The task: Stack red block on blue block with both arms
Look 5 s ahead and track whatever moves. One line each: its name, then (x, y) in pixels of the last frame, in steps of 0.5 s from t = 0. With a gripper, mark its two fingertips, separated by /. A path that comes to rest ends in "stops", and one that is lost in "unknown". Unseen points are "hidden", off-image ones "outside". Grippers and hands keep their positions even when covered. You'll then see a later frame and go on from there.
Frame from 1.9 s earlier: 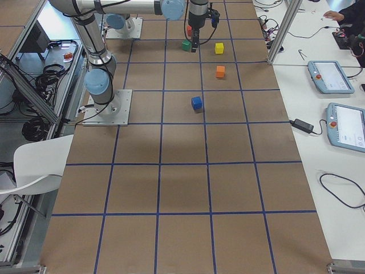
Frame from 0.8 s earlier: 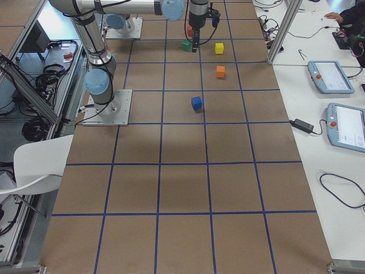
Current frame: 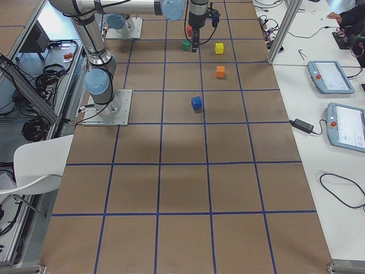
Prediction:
red block: (190, 31) (190, 31) (190, 31) (190, 31) (190, 31) (190, 31) (192, 30) (199, 28) (206, 26) (204, 42) (202, 54)
robot's left gripper: outside outside outside outside (191, 14)/(193, 21) (189, 25)/(190, 32) (190, 28)/(191, 33) (194, 26)/(194, 30) (205, 24)/(205, 28) (205, 39)/(206, 43) (202, 53)/(203, 58)

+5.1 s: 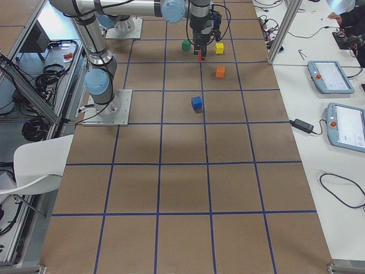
robot's left gripper: (202, 54)/(203, 59) (202, 57)/(202, 62) (204, 52)/(205, 59) (207, 32)/(209, 39) (206, 3)/(207, 10) outside stops
robot's right gripper: (195, 43)/(196, 54) (195, 43)/(196, 55) (196, 43)/(197, 55) (201, 43)/(202, 55) (207, 39)/(208, 50) (205, 39)/(207, 49) (205, 42)/(206, 52) (203, 48)/(204, 57) (202, 52)/(203, 61) (201, 55)/(201, 63) (202, 56)/(202, 62)

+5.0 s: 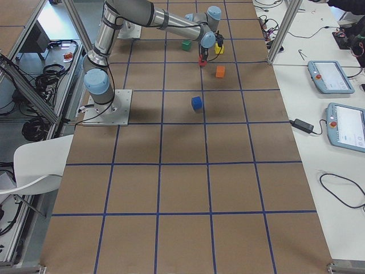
red block: (202, 60) (203, 60) (203, 65) (200, 80) (198, 94) (198, 96) stops
robot's right gripper: (202, 56)/(202, 62) (206, 54)/(205, 60) (202, 58)/(202, 65) (197, 77)/(199, 84) (197, 91)/(199, 98) (197, 92)/(199, 100) (198, 93)/(200, 100) (197, 93)/(200, 100) (197, 93)/(199, 101) (196, 93)/(199, 101) (195, 89)/(199, 101)

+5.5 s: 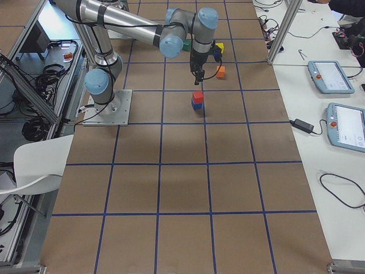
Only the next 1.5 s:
robot's right gripper: (193, 70)/(197, 83) (191, 46)/(193, 58) (189, 40)/(191, 51) (189, 40)/(190, 51)

